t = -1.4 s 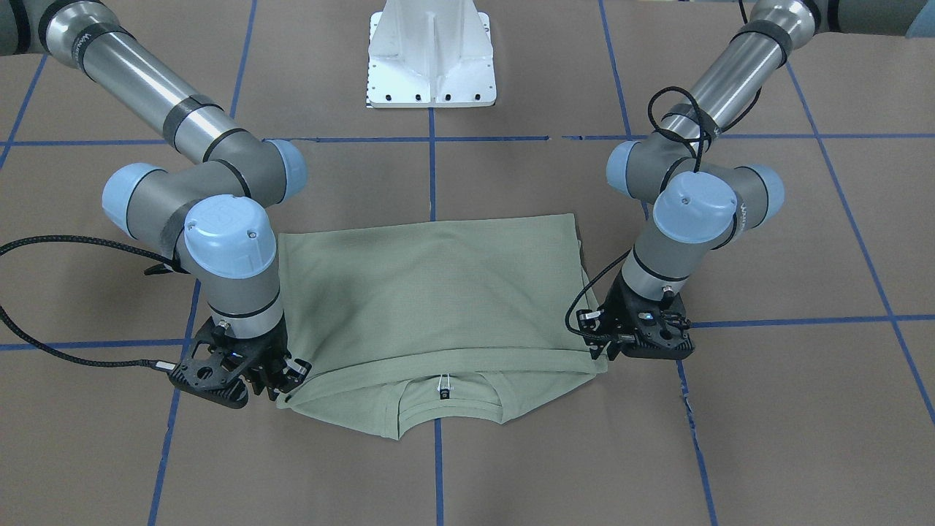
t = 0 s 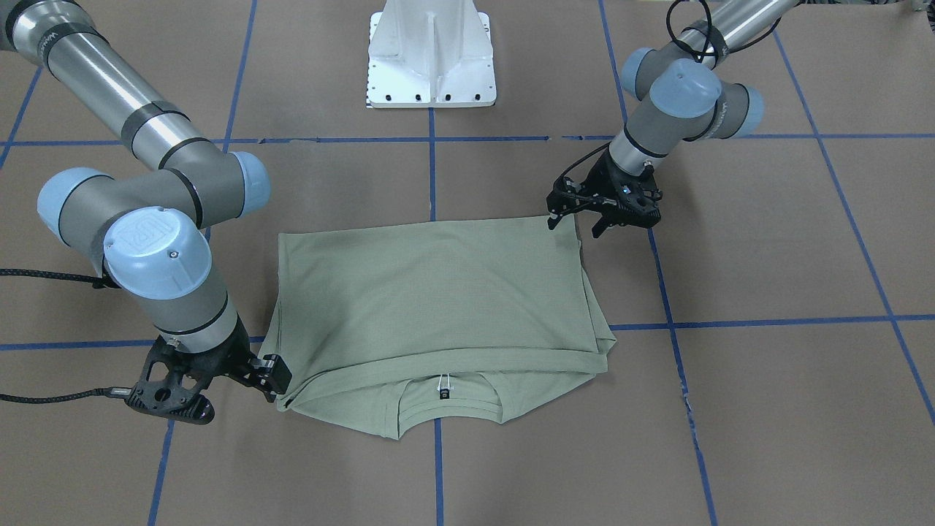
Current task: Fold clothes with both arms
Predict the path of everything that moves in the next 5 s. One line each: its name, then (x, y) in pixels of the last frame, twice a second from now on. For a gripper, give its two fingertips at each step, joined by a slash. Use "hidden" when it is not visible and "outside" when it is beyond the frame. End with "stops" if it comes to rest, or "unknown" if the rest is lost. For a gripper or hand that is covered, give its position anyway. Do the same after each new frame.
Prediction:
green t-shirt: (435, 320) (441, 320) (446, 320) (476, 325) (554, 347) (587, 380) stops
robot's left gripper: (592, 236)/(551, 228) (572, 232)/(544, 227) (563, 230)/(562, 230) (662, 287)/(661, 287) (725, 401)/(723, 401) (773, 462)/(760, 460) (803, 443)/(740, 428) stops
robot's right gripper: (271, 396)/(211, 384) (270, 396)/(210, 384) (268, 396)/(208, 384) (268, 395)/(208, 383) (273, 395)/(214, 383) (291, 395)/(231, 386) (379, 387)/(320, 379) (452, 374)/(396, 370) (473, 364)/(424, 362) (476, 365)/(434, 364) (468, 366)/(444, 366)

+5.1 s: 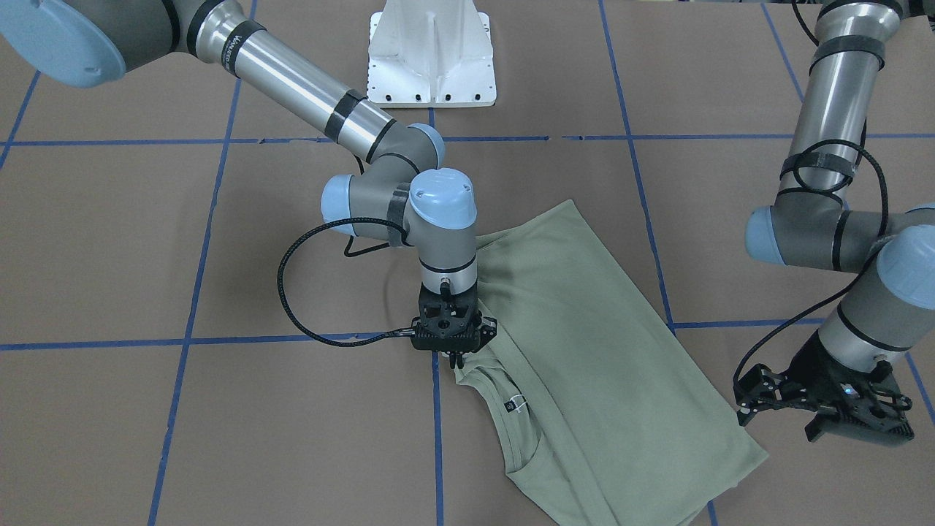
green t-shirt: (589, 380) (567, 369) (546, 358) (503, 333) (456, 306) stops
robot's right gripper: (461, 367)/(452, 366) (463, 362)/(461, 362) (426, 298)/(425, 298) (374, 233)/(372, 232) (339, 225)/(336, 225) (373, 217)/(329, 215) (406, 197)/(356, 202) (403, 198)/(356, 208) (400, 196)/(354, 206) (374, 199)/(328, 206) (321, 192)/(271, 196)

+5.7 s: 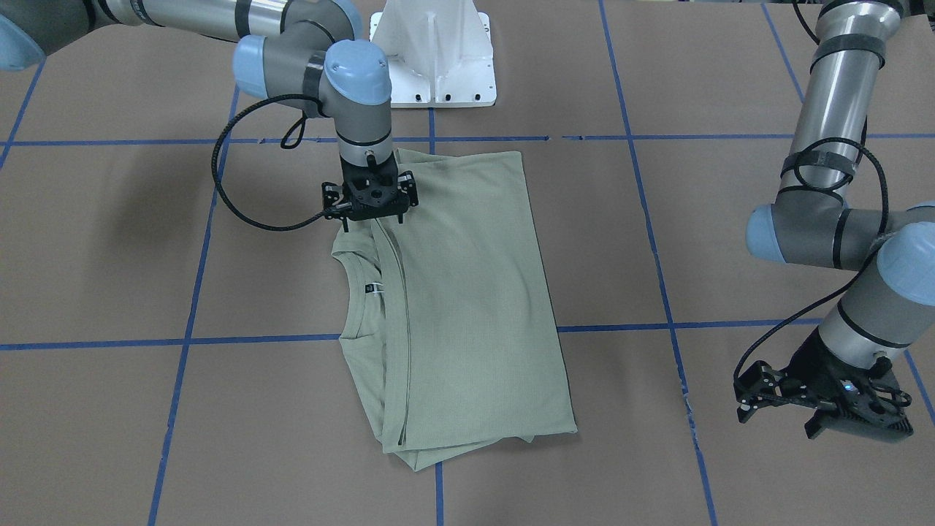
robot's left gripper: (804, 433)/(741, 418) (804, 433)/(741, 418) (804, 433)/(741, 418) (803, 433)/(739, 418) (803, 434)/(739, 418) (795, 430)/(733, 413) (719, 334)/(669, 320) (605, 195)/(565, 184) (528, 163)/(497, 164) (516, 168)/(487, 172) (514, 169)/(487, 172)
robot's right gripper: (397, 222)/(348, 230) (409, 237)/(374, 244) (394, 242)/(384, 244) (376, 248)/(375, 248) (323, 239)/(317, 239) (337, 246)/(300, 248) (350, 235)/(298, 236) (346, 198)/(303, 194) (358, 188)/(318, 183) stops

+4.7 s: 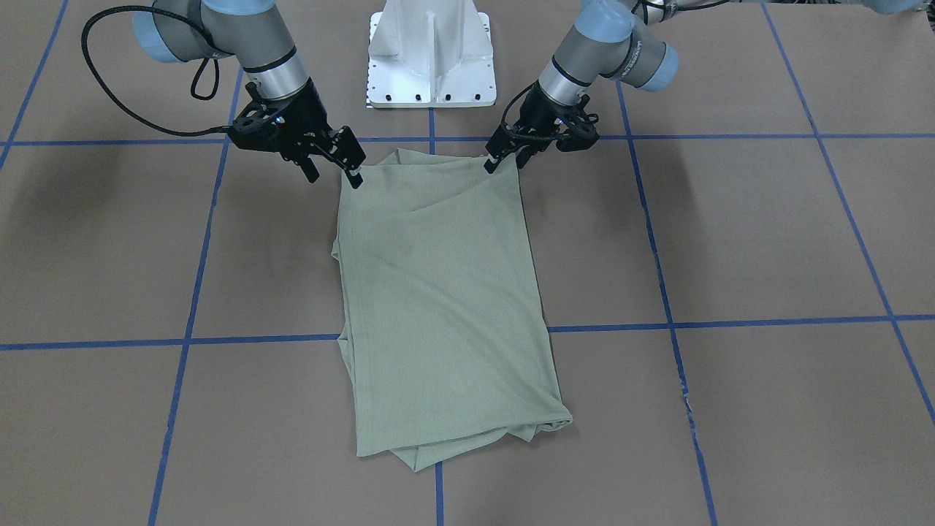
green t-shirt: (444, 305) (444, 305) (444, 305) (444, 305) (444, 305) (444, 305) (444, 305) (444, 305) (444, 305) (444, 303) (441, 270)
robot's left gripper: (515, 168)/(487, 172) (512, 168)/(486, 171) (509, 164)/(485, 167) (495, 164)/(491, 164) (489, 156)/(488, 156) (487, 155)/(486, 155) (487, 153)/(486, 153) (487, 153)/(486, 153) (487, 152)/(486, 152) (484, 146)/(483, 146) (480, 94)/(478, 94)
robot's right gripper: (357, 188)/(317, 182) (357, 187)/(318, 182) (358, 187)/(318, 182) (363, 184)/(325, 177) (376, 178)/(343, 162) (384, 182)/(353, 162) (387, 186)/(356, 166) (386, 189)/(364, 175) (382, 186)/(374, 181) (380, 182)/(379, 181) (369, 128)/(367, 126)

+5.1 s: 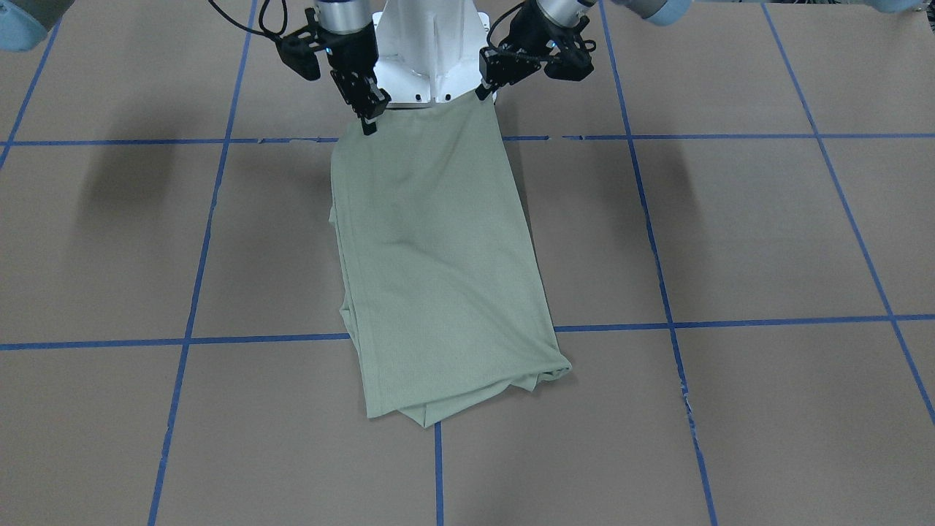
green t-shirt: (440, 260) (440, 266) (441, 272) (443, 279) stops
robot's left gripper: (481, 74)/(480, 74) (489, 96)/(487, 96) (509, 214)/(507, 214) (535, 285)/(533, 285) (537, 301)/(531, 301) (586, 316)/(547, 316) (622, 322)/(567, 318) (624, 323)/(569, 319) (625, 323)/(571, 318) (625, 322)/(571, 317) (609, 315)/(557, 309)
robot's right gripper: (365, 107)/(363, 105) (367, 131)/(365, 129) (382, 233)/(380, 232) (394, 306)/(392, 304) (388, 322)/(385, 319) (390, 346)/(353, 320) (425, 289)/(376, 269) (432, 243)/(382, 235) (418, 287)/(367, 277) (353, 369)/(299, 353) (324, 406)/(265, 391)

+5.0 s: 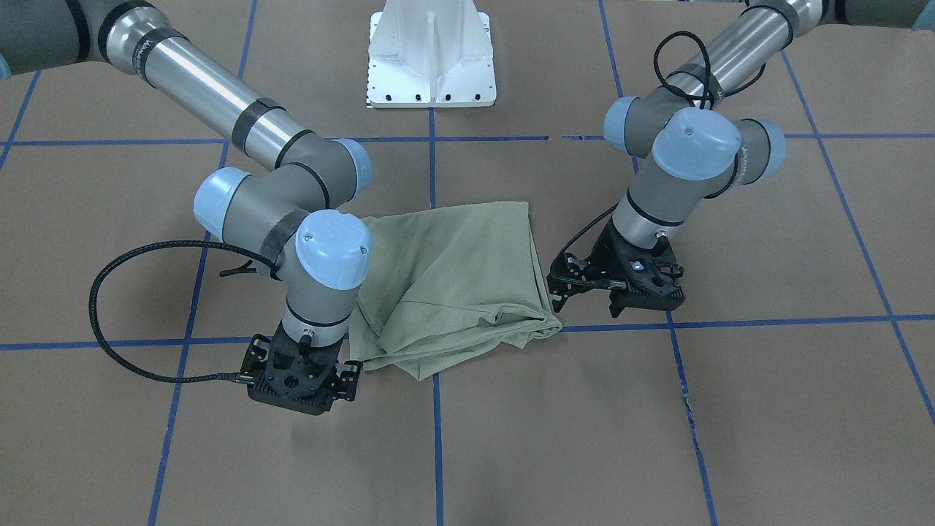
robot's left gripper: (608, 314)/(556, 309) (553, 282)/(505, 277) (545, 297)/(497, 296) (590, 353)/(540, 361) (645, 387)/(592, 397) (708, 393)/(648, 390) (905, 363)/(831, 345) outside outside outside outside
robot's right gripper: (325, 406)/(265, 391) (336, 407)/(275, 397) (337, 407)/(275, 397) (336, 406)/(274, 396) (335, 404)/(273, 394) (266, 406)/(199, 406) (41, 386)/outside outside outside stops

